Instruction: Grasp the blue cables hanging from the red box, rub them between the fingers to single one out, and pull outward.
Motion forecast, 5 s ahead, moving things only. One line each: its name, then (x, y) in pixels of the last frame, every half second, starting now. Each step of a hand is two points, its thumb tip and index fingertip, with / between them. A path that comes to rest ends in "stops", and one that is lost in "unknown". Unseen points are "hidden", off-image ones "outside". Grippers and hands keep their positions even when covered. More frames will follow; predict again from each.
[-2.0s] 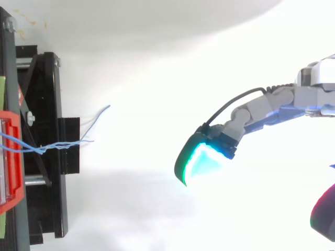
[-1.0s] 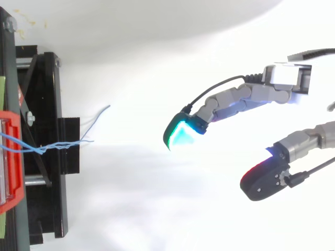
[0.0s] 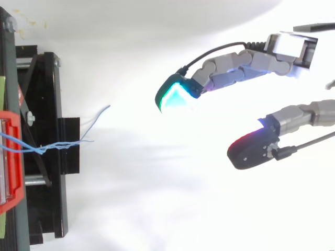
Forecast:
blue cables: (48, 145) (48, 145) (48, 145) (48, 145) (48, 145) (48, 149) (49, 153) (52, 157) (53, 161) (53, 158) (55, 161)
robot hand with glowing fingertips: (228, 147)/(168, 110) (199, 138)/(148, 103) (162, 133)/(120, 101) (115, 143)/(84, 114) (83, 156)/(61, 131) (77, 171)/(58, 148) (72, 177)/(56, 155) (72, 176)/(63, 166) (70, 184)/(61, 175) (63, 183)/(55, 177) (65, 187)/(61, 184)

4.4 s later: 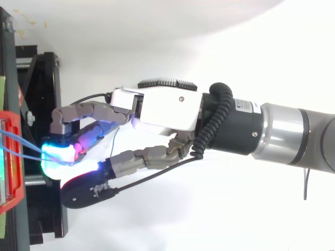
blue cables: (53, 158) (54, 161) (58, 159) (61, 154) (58, 150) (55, 152) (59, 159) (64, 164) stops
robot hand with glowing fingertips: (63, 183)/(54, 176) (65, 186)/(60, 183) (81, 183)/(78, 181) (96, 168)/(93, 170) (85, 164)/(81, 166) (75, 171)/(70, 170) (88, 176)/(84, 175) (103, 180)/(97, 179) (111, 188)/(96, 181) (94, 177)/(88, 178) (102, 181)/(89, 178)

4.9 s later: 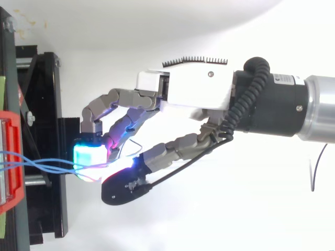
blue cables: (64, 165) (64, 165) (64, 164) (66, 166) (68, 167) (69, 166) (69, 167) stops
robot hand with glowing fingertips: (103, 180)/(88, 178) (99, 184)/(89, 177) (98, 176)/(91, 176) (109, 176)/(104, 177) (117, 174)/(113, 176) (115, 171)/(112, 175) (115, 171)/(112, 175) (116, 171)/(112, 175) (119, 173)/(113, 175) (126, 177)/(113, 174) (110, 167)/(109, 174)

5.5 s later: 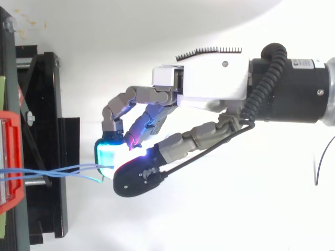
blue cables: (69, 172) (70, 172) (69, 169) (69, 166) (70, 168) (70, 169) (71, 170) (74, 170) (77, 165) (80, 158) (82, 155)
robot hand with glowing fingertips: (115, 173)/(110, 176) (118, 176)/(111, 176) (112, 168)/(109, 176) (106, 160)/(108, 175) (111, 169)/(109, 176) (117, 177)/(111, 176) (122, 186)/(112, 177) (126, 181)/(117, 178) (131, 170)/(123, 170) (133, 155)/(127, 158) (131, 143)/(127, 150)

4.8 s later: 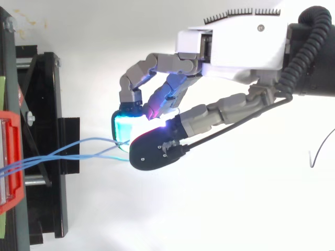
blue cables: (82, 155) (82, 154) (84, 132) (83, 123) (84, 132) (86, 145) (84, 154) (79, 144) (75, 147) (73, 147) (71, 146)
robot hand with glowing fingertips: (131, 143)/(127, 150) (131, 143)/(127, 149) (134, 110)/(132, 105) (136, 102)/(135, 95) (148, 118)/(147, 116) (162, 138)/(162, 143) (176, 143)/(176, 155) (178, 149)/(173, 165) (165, 162)/(157, 177) (161, 160)/(150, 173) (158, 159)/(144, 170)

